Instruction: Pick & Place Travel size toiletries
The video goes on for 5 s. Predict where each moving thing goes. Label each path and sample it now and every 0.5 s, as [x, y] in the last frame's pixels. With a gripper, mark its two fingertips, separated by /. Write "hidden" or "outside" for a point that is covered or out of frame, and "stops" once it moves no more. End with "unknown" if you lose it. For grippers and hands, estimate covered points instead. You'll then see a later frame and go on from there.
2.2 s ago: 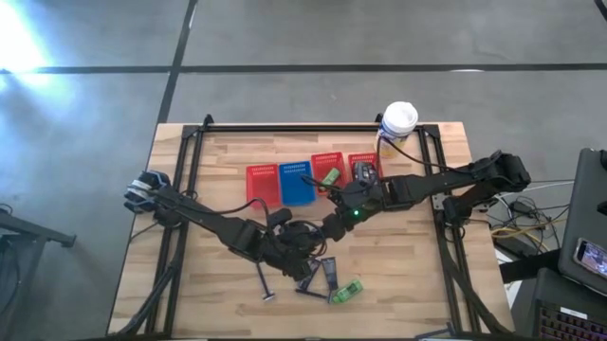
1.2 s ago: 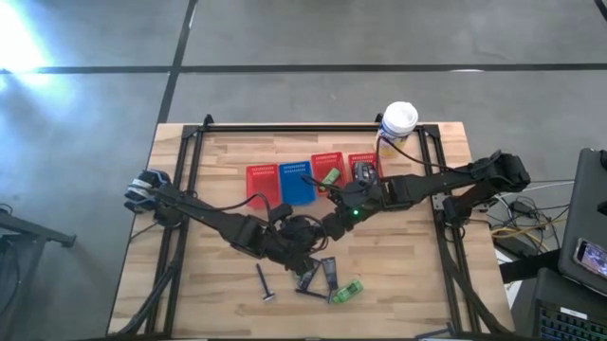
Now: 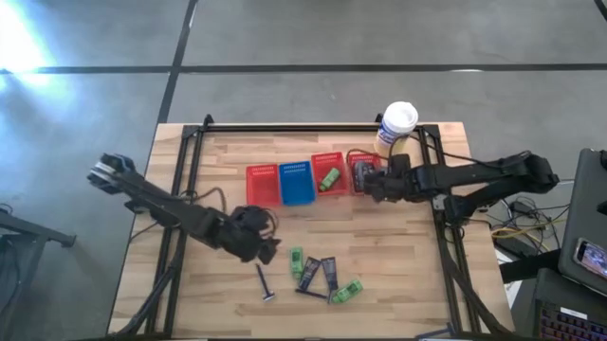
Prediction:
dark blue razor: [264, 282] [264, 282] [264, 282] [264, 282] [264, 282] [264, 282] [265, 281] [265, 255] [259, 204] [257, 183] [262, 184]
robot's left gripper: [269, 227]/[280, 240] [251, 212]/[260, 224] [249, 205]/[258, 216] [250, 212]/[259, 223] [256, 243]/[250, 261] [270, 270]/[259, 282] [269, 278]/[264, 283] [261, 269]/[261, 269] [258, 196]/[258, 196] [256, 179]/[257, 179] [263, 185]/[264, 185]
robot's right gripper: [377, 176]/[388, 175] [370, 171]/[382, 171] [362, 168]/[377, 166] [358, 176]/[377, 172] [349, 216]/[366, 207] [351, 236]/[366, 230] [352, 235]/[367, 229] [351, 225]/[365, 220] [350, 201]/[364, 199] [349, 191]/[364, 188] [351, 192]/[363, 189]

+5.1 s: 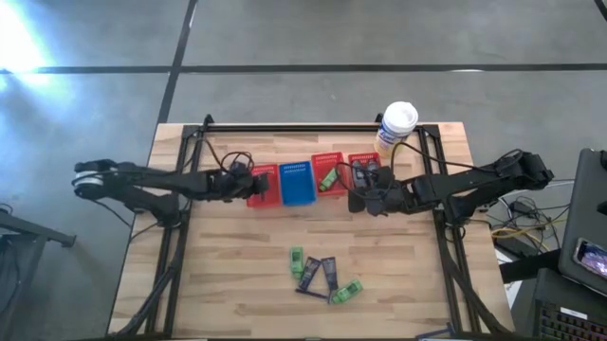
green bottle: [347, 292] [347, 292] [347, 292] [347, 292] [346, 293] hidden [335, 176] [324, 173] stops
robot's left gripper: [262, 185]/[266, 184] [269, 181]/[275, 183] [263, 206]/[267, 214] [263, 213]/[265, 221] [262, 213]/[265, 221] [262, 212]/[265, 221] [263, 206]/[266, 214] [264, 212]/[266, 221] [281, 239]/[277, 250] [297, 253]/[288, 259] [304, 253]/[295, 258]
robot's right gripper: [351, 192]/[363, 189] [348, 218]/[360, 211] [354, 273]/[358, 260] [362, 306]/[351, 287] [356, 300]/[348, 283] [354, 276]/[353, 268] [334, 187]/[340, 186] [327, 174]/[339, 173] [337, 205]/[351, 194] [362, 239]/[378, 225] [365, 244]/[380, 227]

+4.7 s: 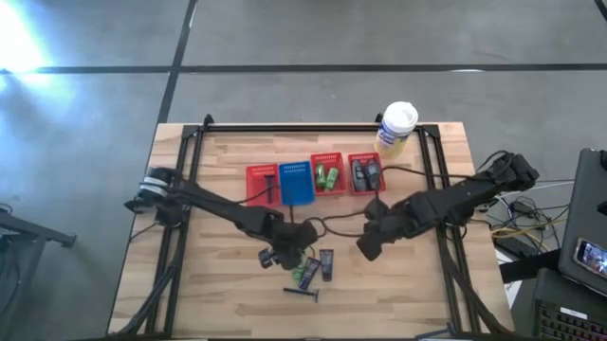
green bottle: [300, 264] [303, 263] [303, 251] [303, 238] [303, 225] [310, 222] [316, 222] [320, 224] [323, 212] [325, 191] [326, 173]
robot's left gripper: [304, 253]/[295, 259] [303, 254]/[293, 258] [296, 250]/[291, 254] [303, 215]/[303, 221] [301, 223]/[301, 229] [306, 222]/[305, 227] [313, 224]/[312, 229] [316, 226]/[315, 232] [316, 225]/[315, 230] [302, 210]/[304, 222] [279, 198]/[284, 212]
robot's right gripper: [365, 242]/[380, 227] [365, 244]/[380, 227] [363, 244]/[377, 228] [329, 232]/[342, 221] [320, 220]/[330, 203] [325, 233]/[326, 207] [322, 233]/[322, 206] [326, 233]/[325, 211] [323, 228]/[323, 214] [331, 204]/[333, 198] [330, 170]/[336, 167]

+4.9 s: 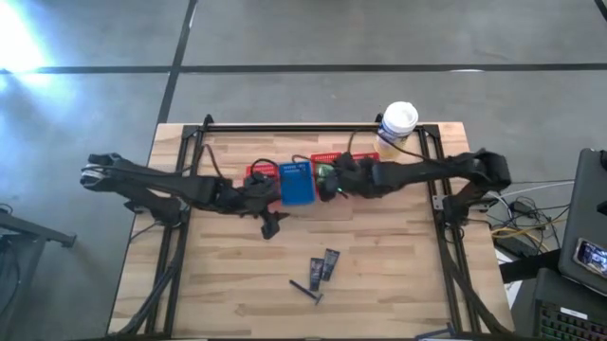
dark blue razor: [306, 291] [306, 291] [306, 291] [307, 290] [305, 273] [286, 211] [263, 179] [260, 186] stops
dark navy tube: [316, 274] [316, 274] [316, 274] [316, 272] [317, 265] [316, 260] stops
robot's left gripper: [283, 198]/[289, 212] [264, 213]/[267, 226] [281, 247]/[279, 262] [303, 279]/[297, 293] [292, 283]/[292, 283] [284, 222]/[284, 222] [263, 186]/[263, 186] [258, 186]/[263, 185] [257, 181]/[265, 185] [255, 185]/[259, 192] [253, 188]/[256, 196]
robot's right gripper: [332, 174]/[337, 171] [324, 179]/[336, 173] [350, 193]/[366, 181] [368, 205]/[381, 191] [378, 206]/[389, 194] [376, 194]/[387, 184] [369, 191]/[382, 181] [356, 218]/[369, 206] [333, 255]/[350, 247] [325, 272]/[345, 269] [325, 274]/[339, 273]

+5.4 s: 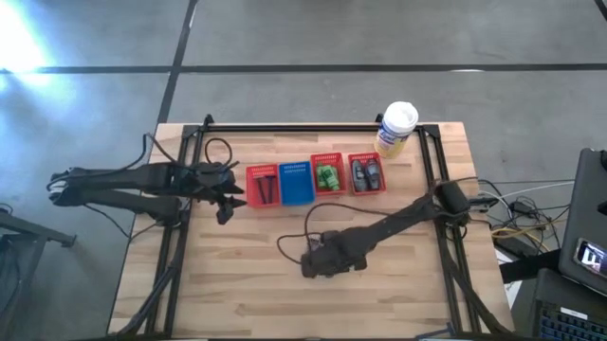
dark navy tube: [329, 262] hidden hidden [298, 188] [298, 188] [298, 189] hidden [302, 188] hidden [303, 189] [303, 189]
dark navy tube: [313, 254] [312, 254] [312, 254] [312, 254] [312, 254] [313, 254] hidden [291, 187] hidden [291, 189] [291, 189]
robot's right gripper: [324, 269]/[330, 269] [296, 211]/[302, 211] [289, 187]/[297, 188] [293, 193]/[309, 191] [297, 252]/[317, 254] [302, 258]/[316, 259] [298, 227]/[301, 227] [292, 186]/[300, 186] [295, 199]/[310, 195] [282, 236]/[295, 226] [279, 206]/[285, 201]

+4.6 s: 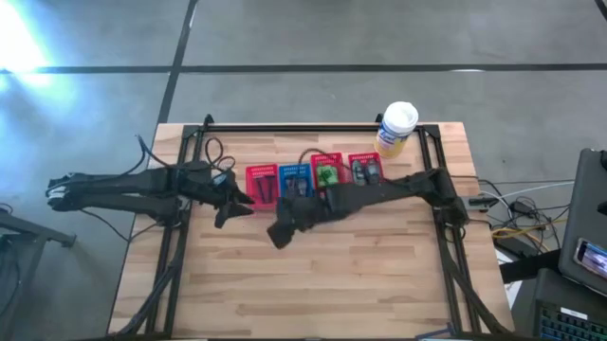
robot's left gripper: [253, 201]/[252, 209] [242, 190]/[240, 196] [234, 167]/[235, 174] [234, 168]/[235, 174] [232, 177]/[231, 184] [238, 198]/[237, 205] [235, 222]/[229, 230] [235, 216]/[231, 228] [238, 205]/[237, 217] stops
robot's right gripper: [278, 229]/[289, 221] [284, 202]/[290, 198] [333, 179]/[337, 176] [382, 156]/[385, 154] [373, 171]/[374, 170] [374, 184]/[376, 183] [375, 188]/[379, 186] [375, 188]/[379, 186] [374, 188]/[380, 186] [374, 188]/[380, 186] [379, 188]/[381, 182]

